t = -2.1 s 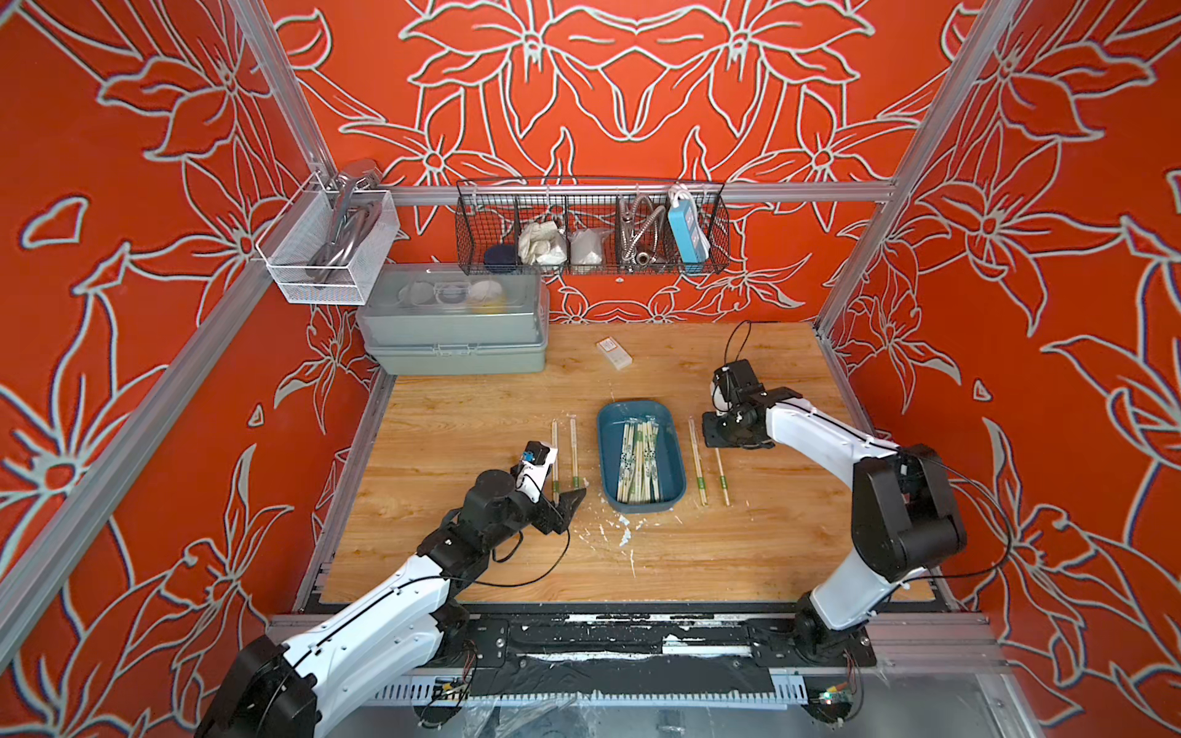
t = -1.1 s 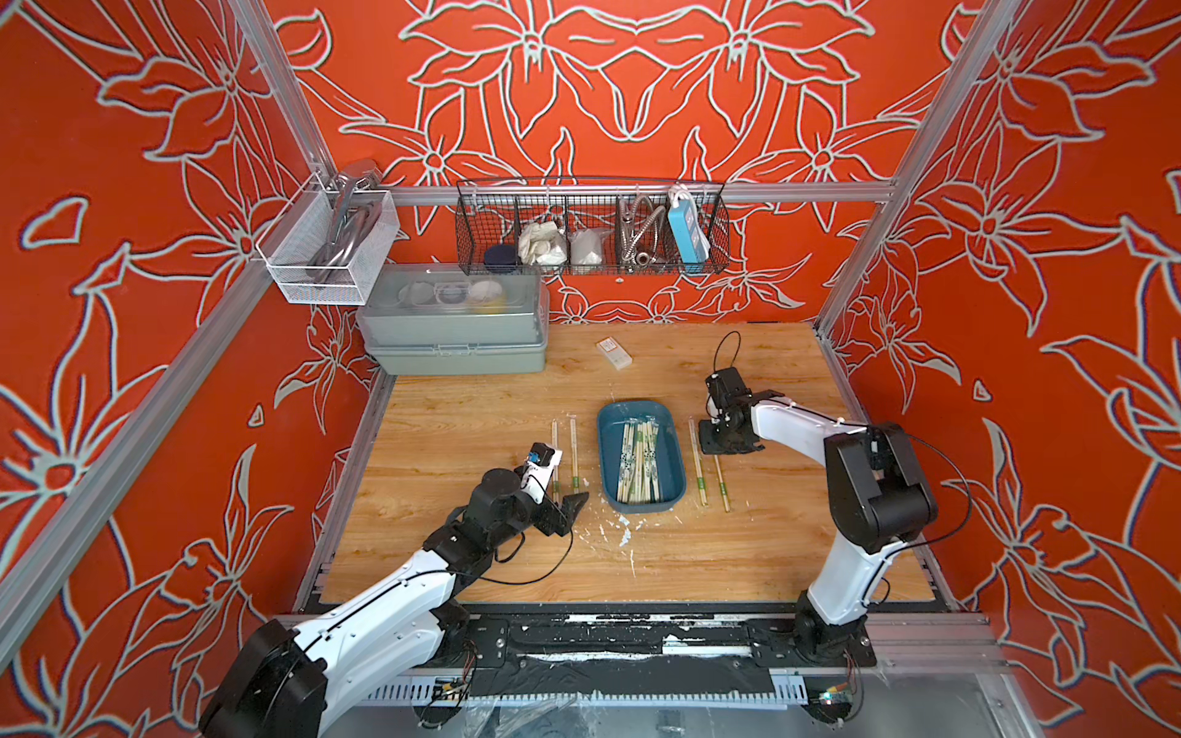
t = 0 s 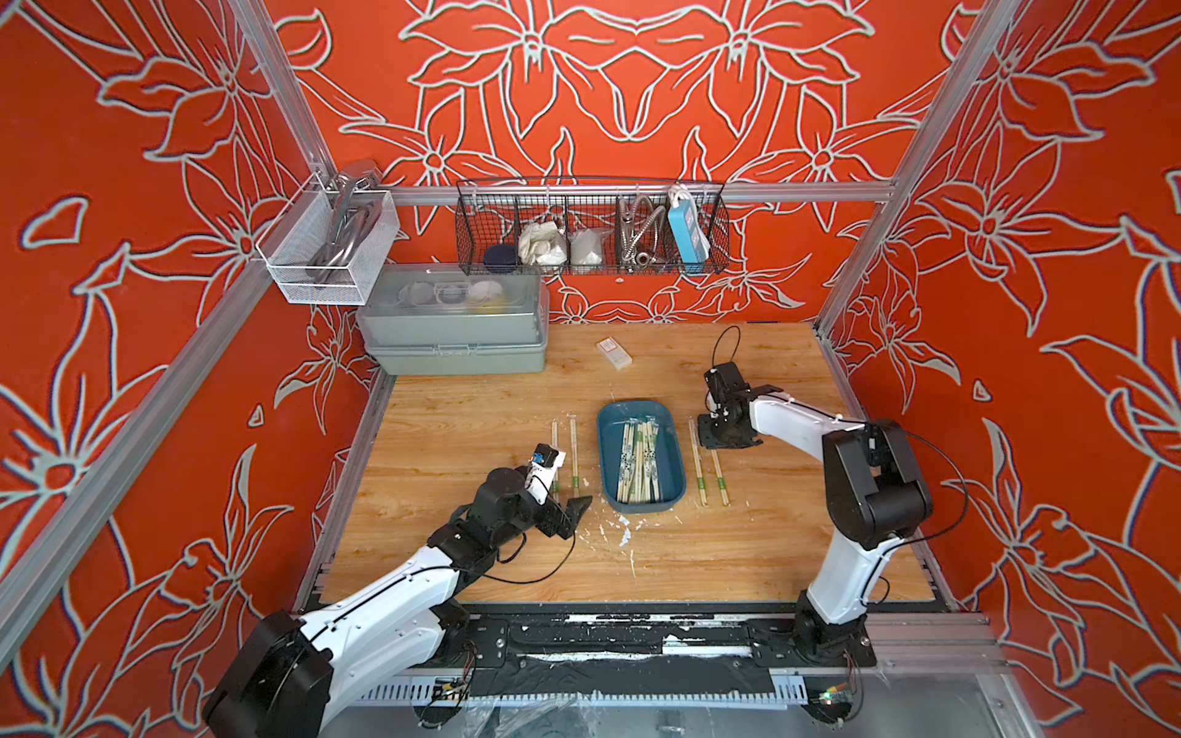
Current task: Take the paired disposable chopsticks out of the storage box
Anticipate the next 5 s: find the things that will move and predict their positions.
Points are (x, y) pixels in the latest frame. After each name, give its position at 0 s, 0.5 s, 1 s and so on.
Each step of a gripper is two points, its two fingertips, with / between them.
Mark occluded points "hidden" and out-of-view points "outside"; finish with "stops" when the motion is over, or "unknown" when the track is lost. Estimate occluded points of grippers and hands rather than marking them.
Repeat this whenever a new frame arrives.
wrapped chopstick pair: (637, 461) (637, 461) (637, 461) (637, 461) (637, 461) (637, 461) (635, 461) (633, 460) (626, 454) (608, 443) (547, 455)
robot's left gripper: (554, 475)/(591, 500) (548, 448)/(590, 463) (601, 433)/(630, 440) (630, 441)/(645, 445) (634, 446)/(648, 450) (631, 454)/(644, 457) (634, 454)/(642, 456) (635, 449)/(640, 450) (635, 443)/(640, 444) (618, 414)/(623, 415) (540, 436)/(545, 436)
robot's right gripper: (707, 440)/(719, 440) (713, 424)/(736, 424) (698, 465)/(722, 460) stops

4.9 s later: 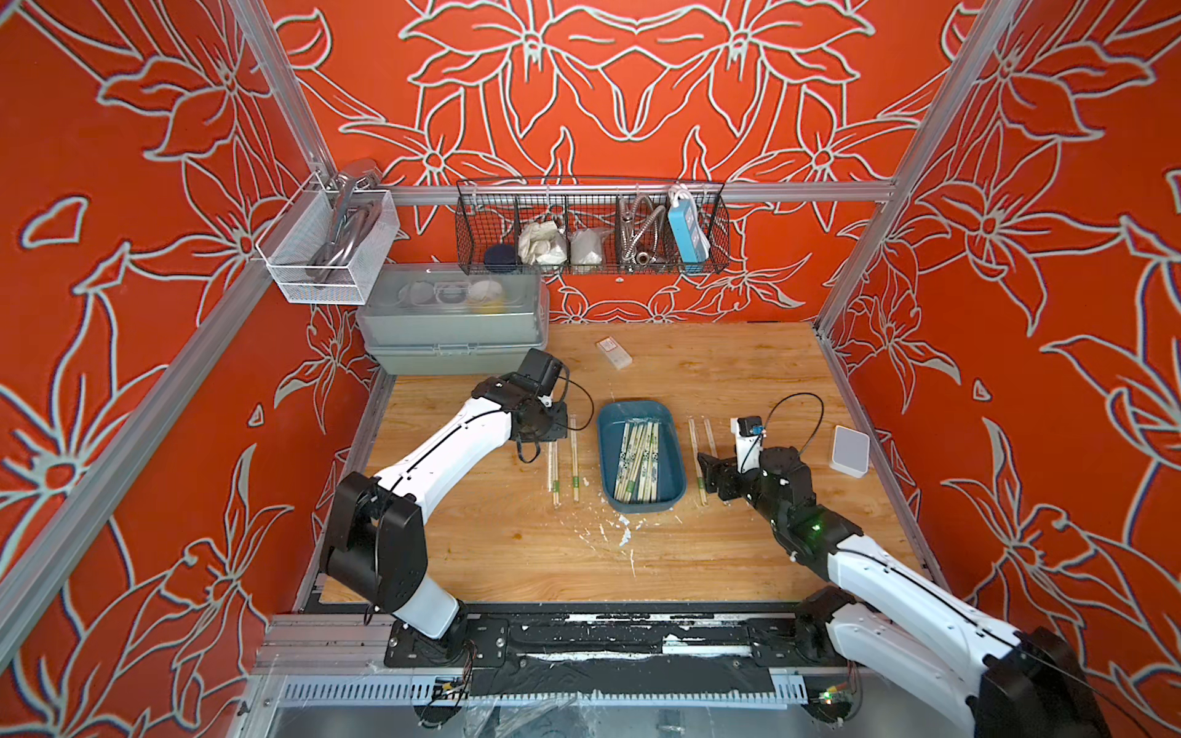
robot's left gripper: (550, 430)/(556, 429) (529, 439)/(535, 439) (532, 444)/(539, 444) (527, 437)/(544, 435) (532, 459)/(562, 465) (537, 468)/(570, 486) stops
robot's right gripper: (698, 456)/(733, 448) (694, 458)/(728, 451) (694, 458)/(728, 451) (694, 460)/(727, 452) (665, 434)/(687, 428) (648, 440)/(665, 436) (639, 449)/(654, 445) (637, 455)/(650, 452) stops

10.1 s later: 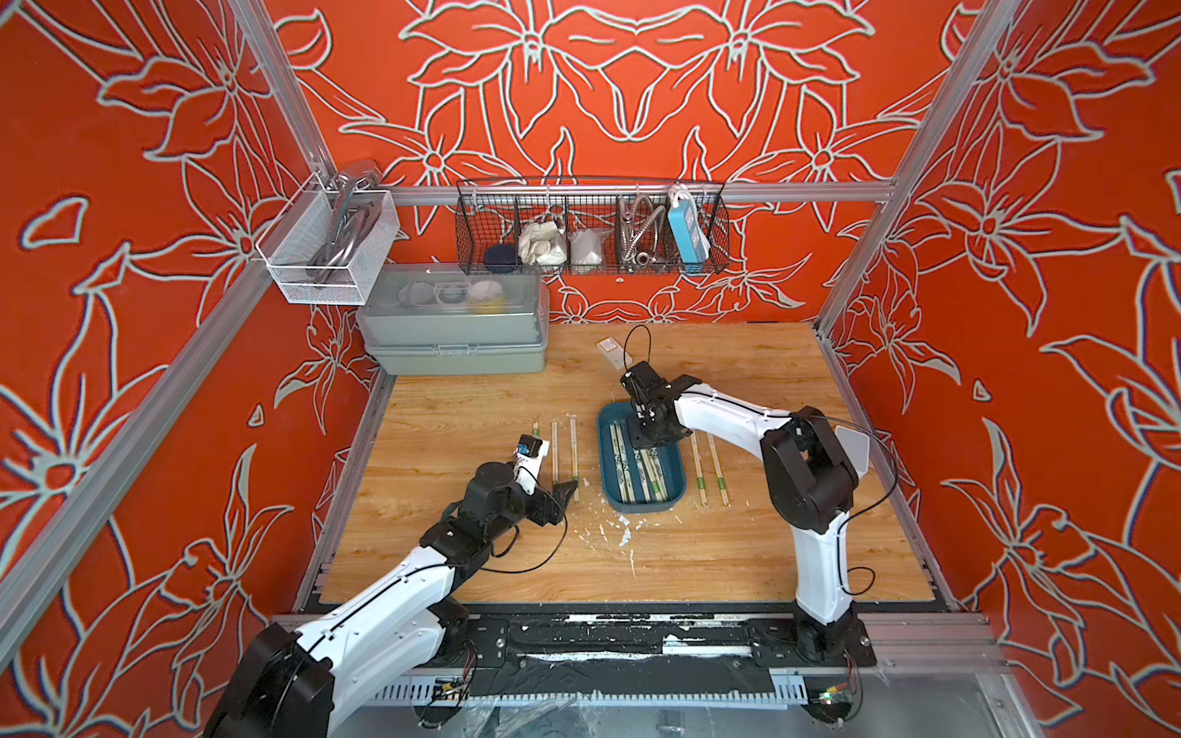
wrapped chopstick pair: (653, 459) (657, 452) (731, 439) (736, 457) stops
robot's left gripper: (542, 468)/(576, 485) (542, 468)/(577, 486) (545, 469)/(580, 488) (547, 469)/(581, 488) (547, 469)/(581, 488) (547, 469)/(581, 489) (547, 471)/(582, 490) (544, 468)/(583, 488) (575, 426)/(607, 431) (633, 438)/(649, 440) (637, 448)/(650, 450)
robot's right gripper: (642, 442)/(646, 442) (644, 424)/(647, 424) (722, 412)/(725, 412) (732, 442)/(735, 442) (728, 440)/(731, 440) (725, 439)/(730, 439) (723, 436)/(733, 437) (724, 427)/(742, 428) (703, 446)/(725, 443) (717, 451)/(742, 447) (716, 452)/(742, 448)

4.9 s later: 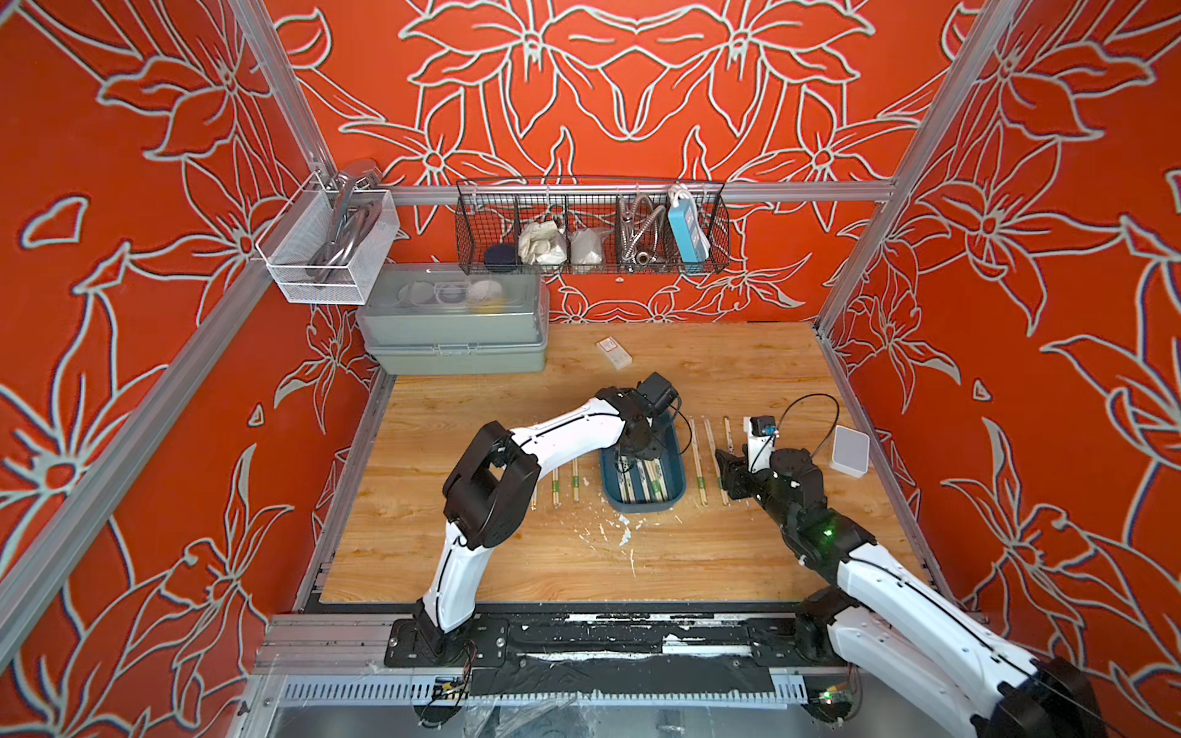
wrapped chopstick pair: (640, 461) (640, 461) (640, 461) (637, 461) (630, 461) (626, 458) (618, 452) (577, 445) (523, 454) stops
robot's left gripper: (637, 448)/(650, 449) (634, 453)/(646, 455) (631, 454)/(644, 457) (629, 452)/(638, 454) (630, 452)/(634, 452) (628, 451)/(630, 452) (628, 437)/(630, 438) (582, 421)/(585, 421) (515, 442)/(518, 442) stops

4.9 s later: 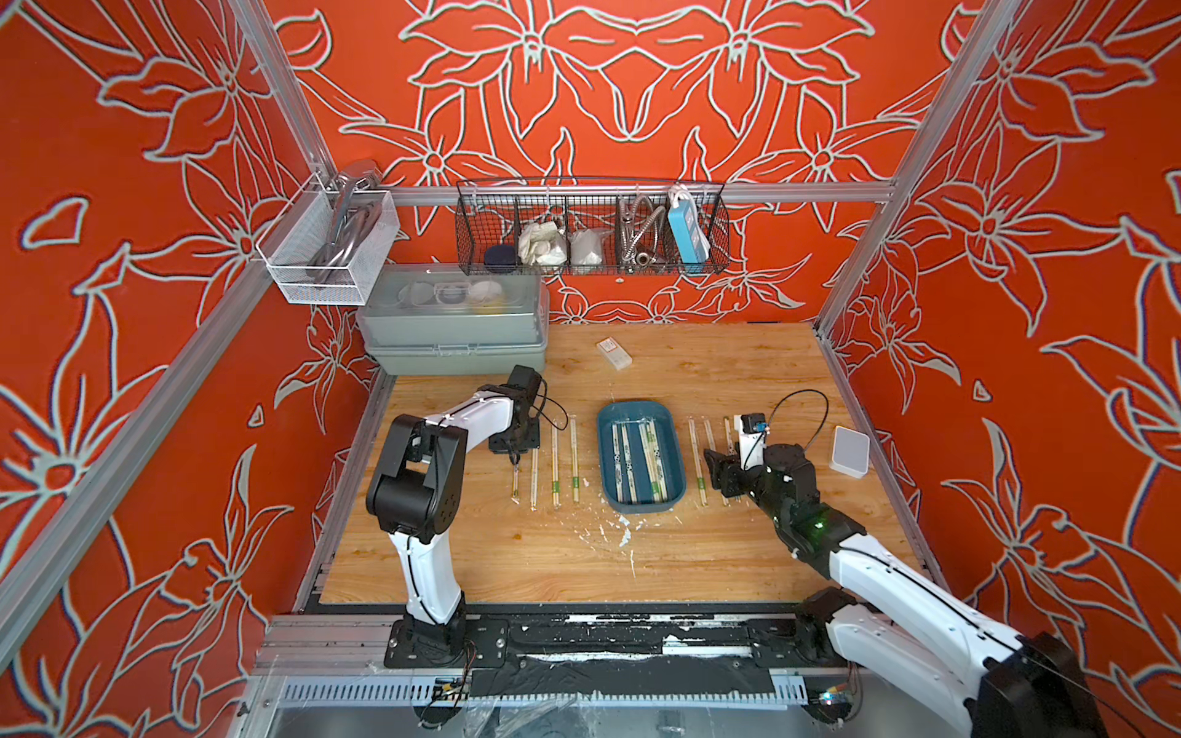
robot's left gripper: (515, 446)/(519, 446) (509, 444)/(520, 443) (502, 441)/(524, 440) (503, 450)/(530, 447) (532, 471)/(561, 483) (533, 470)/(562, 484) stops
robot's right gripper: (705, 451)/(734, 445) (704, 451)/(734, 445) (704, 451)/(734, 445) (681, 440)/(707, 431) (648, 433)/(665, 428) (645, 436)/(659, 431) (645, 441)/(659, 437) (643, 441)/(651, 439) (644, 432)/(648, 431) (643, 426)/(647, 425) (648, 403)/(651, 402)

